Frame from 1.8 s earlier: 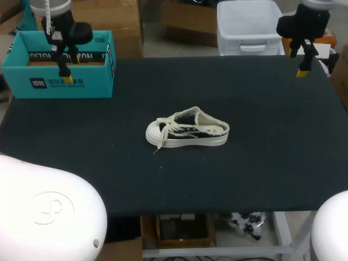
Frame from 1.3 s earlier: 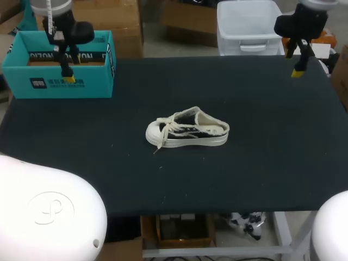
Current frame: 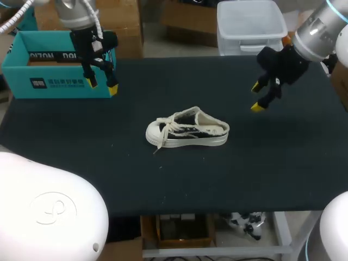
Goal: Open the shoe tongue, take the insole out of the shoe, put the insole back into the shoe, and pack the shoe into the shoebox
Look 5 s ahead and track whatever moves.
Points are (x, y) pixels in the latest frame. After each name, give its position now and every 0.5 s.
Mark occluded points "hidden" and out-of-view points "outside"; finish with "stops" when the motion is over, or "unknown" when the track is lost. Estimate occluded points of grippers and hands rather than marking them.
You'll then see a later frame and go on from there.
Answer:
robot's left gripper: (103, 86) (117, 98) (122, 97) (136, 107) (144, 112) (149, 112) (151, 113) (154, 113) (174, 108) (190, 109) (194, 114)
robot's right gripper: (257, 98) (238, 116) (229, 126) (227, 129) (223, 132) (220, 132) (217, 133) stops

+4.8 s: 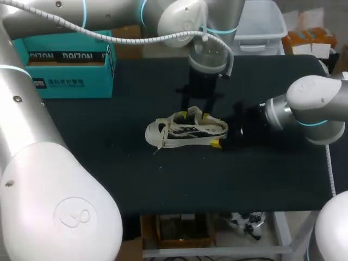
robot's left gripper: (194, 113) (191, 114) (181, 111) (161, 111) (159, 112) (164, 96) (178, 94) (184, 93) (189, 104) (189, 116) (190, 125)

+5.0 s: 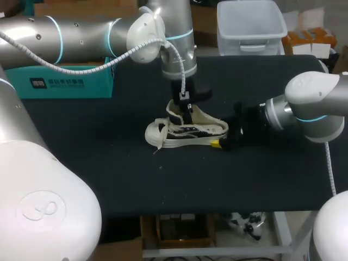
blue and white insole: (187, 133) (187, 133) (187, 133) (188, 133) (188, 133) (188, 133) (188, 131) (189, 129) (191, 127) (197, 123) (206, 117)
robot's left gripper: (190, 125) (190, 129) (192, 133) (194, 135) (194, 135) (194, 131) (196, 126) (196, 125) (194, 120) (198, 119) (208, 110)

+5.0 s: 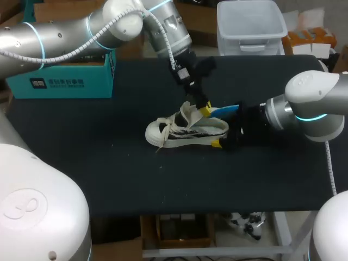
black and white canvas shoe: (186, 129) (186, 129) (186, 129) (186, 129) (186, 129) (186, 129) (186, 129) (188, 129) (191, 128) (191, 129) (194, 129)
blue and white insole: (206, 117) (205, 106) (184, 96) (152, 95) (133, 101) (129, 105) (128, 108) (131, 105) (142, 97) (148, 89) (151, 87)
robot's left gripper: (208, 110) (207, 98) (189, 85) (156, 84) (137, 89) (132, 94) (131, 97) (133, 95) (146, 85) (154, 76) (156, 75)
robot's right gripper: (216, 134) (227, 133) (233, 115) (218, 106) (205, 109) (202, 112) (198, 115) (197, 114) (203, 117) (201, 120) (205, 121)

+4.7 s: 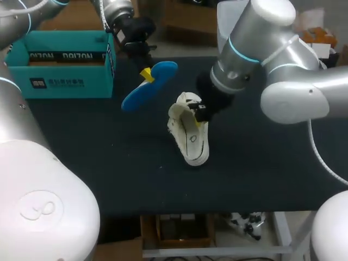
black and white canvas shoe: (190, 128) (196, 129) stops
blue and white insole: (149, 87) (152, 86) (157, 90) (158, 91) (158, 91) (176, 96) (183, 98) (184, 100) (193, 107) (198, 113) (199, 115)
robot's left gripper: (154, 75) (158, 75) (162, 79) (167, 78) (163, 79) (177, 83) (184, 84) (183, 88) (189, 96) (196, 102) (198, 105)
robot's right gripper: (202, 122) (208, 121) (215, 122) (222, 117) (222, 111) (226, 110) (221, 115) (223, 114) (218, 115) (215, 115) (214, 116)

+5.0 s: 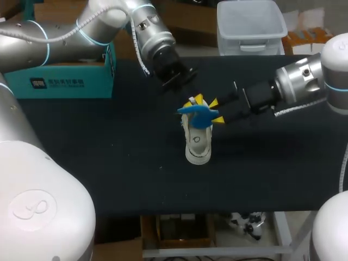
blue and white insole: (199, 115) (198, 115) (198, 117) (199, 119) (200, 119) (200, 115) (200, 115) (203, 124) (202, 131) (197, 132) (192, 133)
robot's left gripper: (198, 105) (198, 106) (190, 102) (181, 86) (172, 82) (169, 89) (164, 95) (168, 106) (172, 118) (176, 118) (179, 124)
robot's right gripper: (214, 116) (213, 116) (212, 117) (212, 124) (211, 124) (212, 120) (211, 119) (214, 122) (210, 132) (206, 134) (206, 133)

